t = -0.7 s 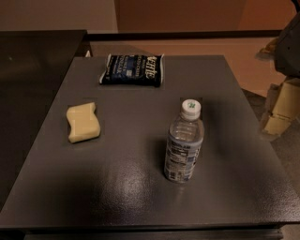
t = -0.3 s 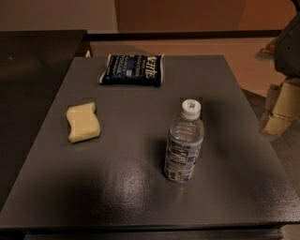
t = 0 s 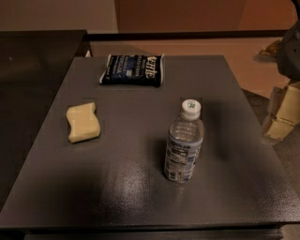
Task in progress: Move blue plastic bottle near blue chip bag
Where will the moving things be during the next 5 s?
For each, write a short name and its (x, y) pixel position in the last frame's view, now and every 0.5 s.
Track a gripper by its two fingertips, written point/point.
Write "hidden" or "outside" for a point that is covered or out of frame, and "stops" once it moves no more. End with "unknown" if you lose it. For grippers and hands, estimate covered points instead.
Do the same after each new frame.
clear plastic bottle with blue label: (184, 144) (184, 144) (184, 144) (184, 144) (184, 144) (183, 143) (183, 143) (186, 126) (189, 93) (188, 67) (183, 58)
robot gripper with tan fingers: (267, 142)/(255, 58) (261, 158)/(248, 68) (243, 169)/(231, 77) (221, 175)/(210, 85) (204, 179)/(192, 90) (191, 168)/(183, 101) (178, 157)/(174, 113) (178, 136)/(178, 101) (180, 101)/(182, 69) (178, 73)/(181, 44) (172, 63)/(175, 38)

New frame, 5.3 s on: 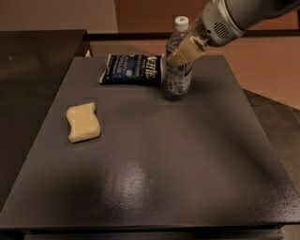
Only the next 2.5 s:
clear plastic bottle with blue label: (179, 58) (176, 61) (174, 65) (172, 67) (170, 69) (169, 70)
robot gripper with tan fingers: (168, 62)/(171, 39) (166, 64)/(169, 42) (164, 67)/(167, 47) (162, 69)/(166, 50) (160, 76)/(163, 50) (159, 82)/(161, 49)

